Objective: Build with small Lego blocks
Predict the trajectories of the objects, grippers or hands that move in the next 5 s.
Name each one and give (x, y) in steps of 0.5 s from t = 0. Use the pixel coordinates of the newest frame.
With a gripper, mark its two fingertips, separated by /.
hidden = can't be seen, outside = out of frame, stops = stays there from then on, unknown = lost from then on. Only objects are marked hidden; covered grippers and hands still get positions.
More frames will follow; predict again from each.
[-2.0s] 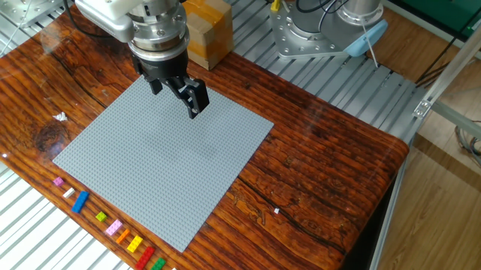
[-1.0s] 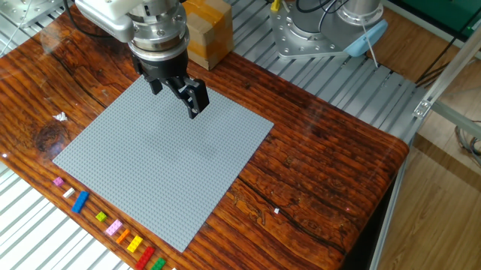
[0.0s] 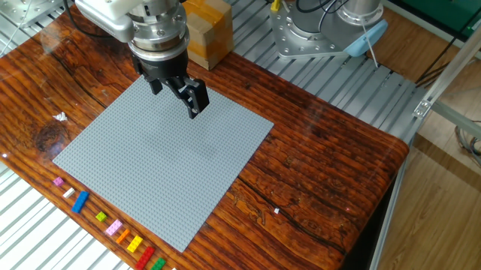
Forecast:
gripper: (192, 109)/(159, 88) (176, 95)/(176, 95) (177, 87)/(176, 86) (174, 90)/(174, 89) (172, 100)/(172, 100) (173, 104)/(173, 104) (174, 105)/(174, 104) (174, 106)/(174, 106) (166, 117)/(165, 117) (152, 120)/(151, 120) (136, 129)/(135, 129)

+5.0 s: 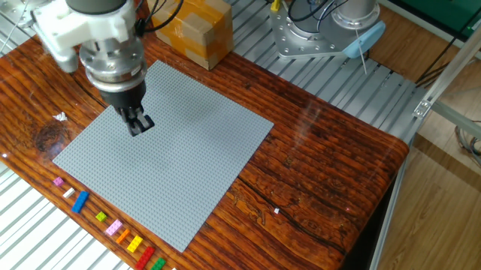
gripper: (136, 130)/(135, 130) (136, 136)/(136, 135) (127, 139)/(127, 139) (121, 140)/(121, 140) (101, 147)/(101, 147) (96, 158)/(95, 158) (101, 160)/(101, 159) (98, 164)/(98, 163) (88, 167)/(88, 167) (75, 176)/(75, 175) (78, 182)/(78, 181)

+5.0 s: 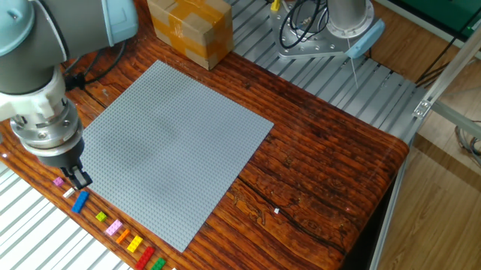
gripper: (79, 182)/(78, 181) (75, 182)/(75, 181) (78, 183)/(77, 183) (70, 177)/(69, 177) (62, 173)/(61, 173) (53, 169)/(53, 169) (51, 166)/(51, 166) (54, 173)/(53, 172) (56, 177)/(51, 170) (62, 176)/(51, 166) (59, 179)/(48, 170)

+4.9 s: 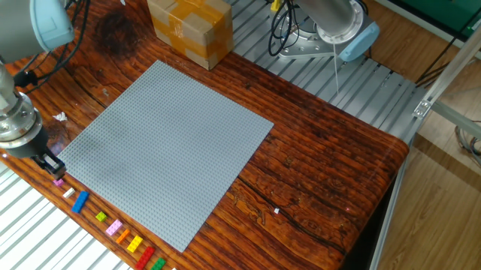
gripper: (60, 178)/(48, 169) (59, 181)/(49, 173) (61, 185)/(51, 178) stops

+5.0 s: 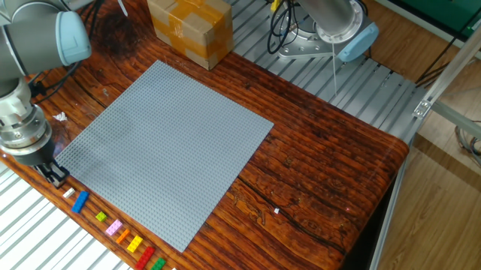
gripper: (60, 188)/(52, 181) (61, 188)/(53, 182) (62, 188)/(54, 182) (60, 187)/(54, 182) (60, 187)/(53, 181) (63, 187)/(53, 179) (63, 188)/(55, 181) (61, 186)/(57, 183) (55, 183)/(54, 183) (52, 179)/(52, 178) (58, 166)/(58, 166)

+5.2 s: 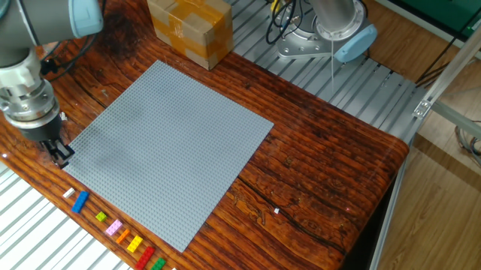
gripper: (61, 164)/(61, 164) (68, 165)/(68, 165) (70, 165)/(70, 164) (72, 166)/(72, 166) (74, 168)/(73, 167) (74, 169)/(74, 169) (73, 170)/(73, 170) (71, 170)/(71, 169) (71, 169)/(71, 169) (74, 169)/(74, 169) (75, 171)/(75, 171)

